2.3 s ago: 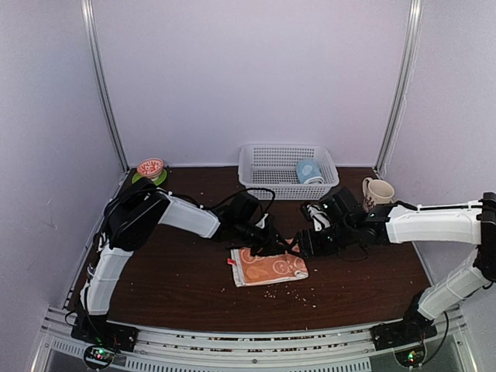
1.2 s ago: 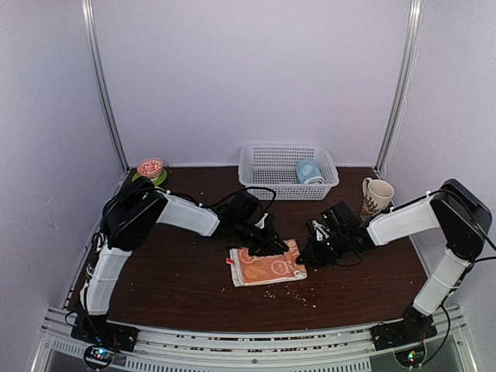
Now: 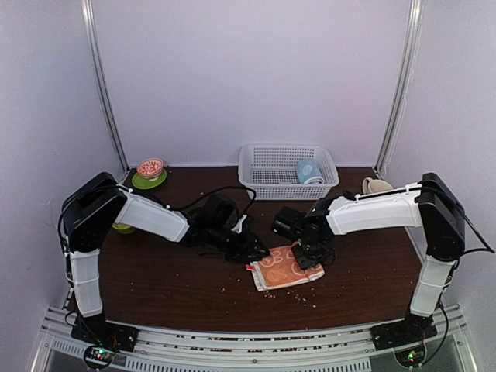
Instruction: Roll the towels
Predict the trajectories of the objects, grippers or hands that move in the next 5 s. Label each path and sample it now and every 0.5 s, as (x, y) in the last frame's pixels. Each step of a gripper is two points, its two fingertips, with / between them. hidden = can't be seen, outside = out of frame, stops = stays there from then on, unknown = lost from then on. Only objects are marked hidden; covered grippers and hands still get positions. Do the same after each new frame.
orange patterned towel: (285, 265) (285, 266) (284, 267) (282, 267) (281, 267) (279, 268) (277, 268) (274, 268) (271, 269) stops
robot's left gripper: (262, 258)/(269, 254) (265, 261)/(271, 257) (266, 264)/(272, 259) (265, 264)/(271, 260) (263, 255)/(269, 251) (262, 265)/(269, 262) (262, 267)/(268, 264) (261, 268)/(268, 264) (254, 269)/(261, 266) (238, 265)/(245, 263) (256, 232)/(262, 229)
robot's right gripper: (313, 258)/(313, 258) (310, 258)/(311, 257) (309, 260)/(309, 260) (302, 257)/(302, 256) (301, 257)/(302, 257) (299, 258)/(300, 258) (292, 259)/(295, 258) (279, 264)/(287, 262) (270, 272)/(286, 269) (262, 272)/(285, 268) (262, 273)/(284, 268)

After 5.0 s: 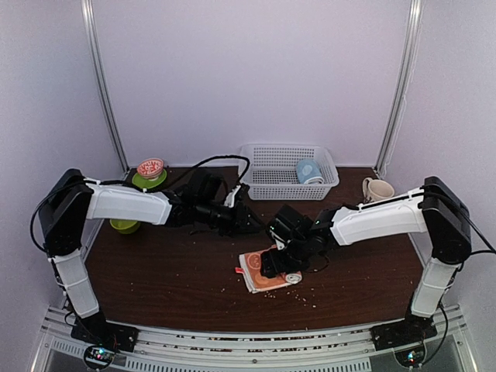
orange patterned towel: (269, 269) (272, 266) (271, 266) (270, 266) (270, 266) (270, 265) (270, 265) (270, 264) (270, 264) (273, 264) (278, 264)
robot's left gripper: (259, 231)/(265, 228) (275, 230)/(278, 225) (258, 239)/(268, 231) (242, 244)/(262, 240) (266, 241)/(270, 239) (279, 241)/(279, 241) (280, 251)/(280, 251) (279, 254)/(279, 254) (278, 254)/(278, 254) (276, 254)/(276, 254) (263, 257)/(268, 254)
robot's right gripper: (262, 273)/(284, 268) (265, 270)/(288, 267) (263, 271)/(286, 267) (263, 271)/(285, 266) (262, 271)/(285, 266) (262, 270)/(284, 265) (261, 271)/(285, 265) (266, 264)/(291, 259) (286, 261)/(303, 263) (288, 264)/(289, 264) (295, 255)/(296, 255)

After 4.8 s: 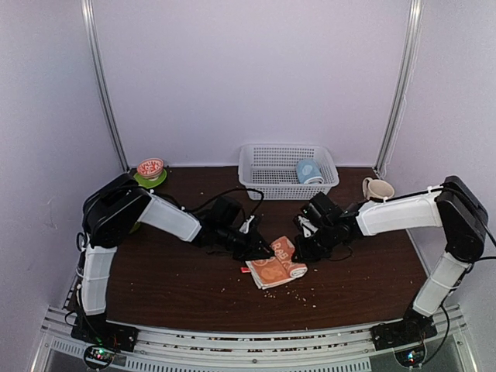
orange patterned towel: (276, 263) (281, 264) (277, 267) (276, 267) (272, 268) (270, 268) (270, 268) (271, 268) (267, 270) (259, 268) (255, 268)
robot's left gripper: (269, 257)/(273, 254) (250, 266)/(255, 262) (249, 264)/(254, 260) (268, 254)/(272, 251) (271, 263)/(273, 261) (271, 263)/(272, 262) (268, 264)/(270, 263) (264, 265)/(266, 264) (270, 261)/(271, 260) (263, 264)/(265, 263) (254, 258)/(256, 257)
robot's right gripper: (293, 260)/(294, 260) (298, 258)/(299, 257) (292, 260)/(293, 259) (290, 262)/(292, 261) (285, 263)/(286, 262) (279, 264)/(283, 263) (279, 264)/(280, 263) (284, 264)/(285, 263) (272, 269)/(279, 265) (264, 271)/(268, 269) (263, 270)/(266, 269)

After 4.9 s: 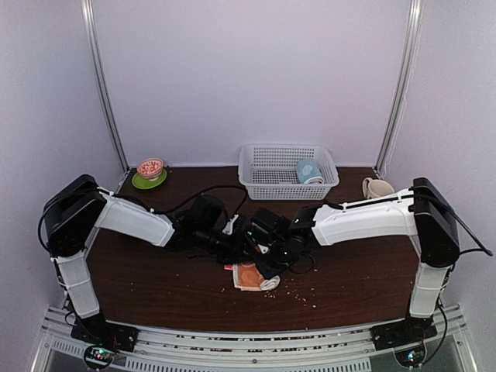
robot's left gripper: (257, 258)/(259, 257) (244, 265)/(245, 265) (246, 265)/(247, 264) (247, 265)/(247, 265) (243, 267)/(243, 267) (233, 259)/(233, 259) (247, 254)/(247, 253) (255, 251)/(255, 251) (255, 256)/(255, 256) stops
robot's right gripper: (263, 271)/(267, 269) (263, 268)/(266, 266) (255, 267)/(262, 264) (246, 269)/(254, 265) (238, 271)/(250, 266) (229, 275)/(250, 267) (224, 275)/(251, 266) (228, 272)/(256, 265) (226, 276)/(253, 266) (240, 269)/(267, 260) (265, 261)/(283, 265)

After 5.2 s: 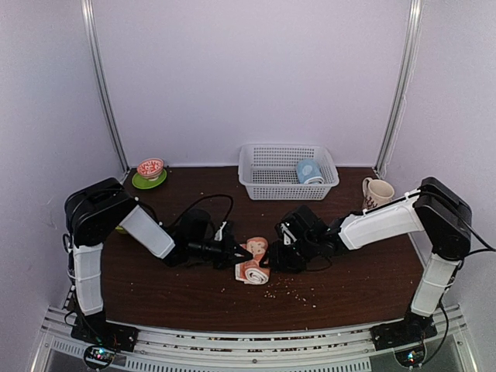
orange patterned towel: (253, 261) (254, 260) (266, 258) (278, 256) (278, 256) (278, 256) (272, 256) stops
robot's left gripper: (251, 257)/(251, 257) (248, 258)/(248, 258) (239, 259)/(239, 258) (248, 252)/(248, 252) (264, 250)/(264, 250) (272, 248)/(272, 248) (272, 250)/(273, 250) (270, 251)/(270, 251) (258, 261)/(258, 260) (261, 248)/(261, 248) (265, 250)/(266, 250)
robot's right gripper: (260, 264)/(275, 268) (258, 264)/(259, 265) (284, 258)/(286, 258) (286, 257)/(288, 256) (287, 259)/(289, 258) (286, 259)/(287, 258) (271, 258)/(281, 253) (263, 262)/(278, 255) (258, 265)/(280, 258) stops

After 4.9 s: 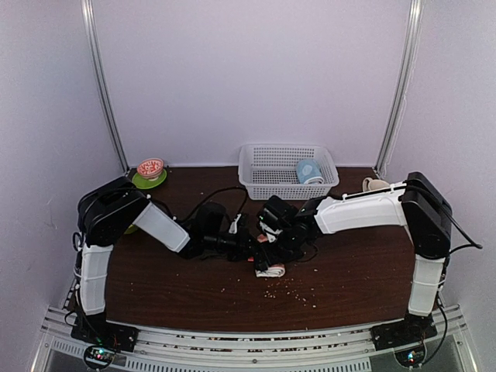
orange patterned towel: (270, 256) (269, 256) (268, 256) (267, 256) (266, 255) (265, 256) (265, 256) (264, 257) (264, 257) (292, 218) (310, 159)
robot's left gripper: (265, 250)/(266, 250) (260, 247)/(260, 247) (268, 243)/(268, 243) (266, 251)/(266, 251) (264, 252)/(264, 252) (264, 252)/(264, 252) (262, 253)/(262, 253) (253, 255)/(253, 255) (247, 246)/(248, 246) (229, 232)/(229, 232) (222, 213)/(222, 213)
robot's right gripper: (255, 267)/(280, 260) (253, 268)/(279, 260) (251, 267)/(277, 259) (251, 264)/(278, 257) (260, 256)/(287, 260) (250, 262)/(276, 266) (253, 269)/(275, 269) (262, 273)/(269, 272) (261, 270)/(269, 270) (293, 241)/(300, 240) (317, 162)/(323, 163)

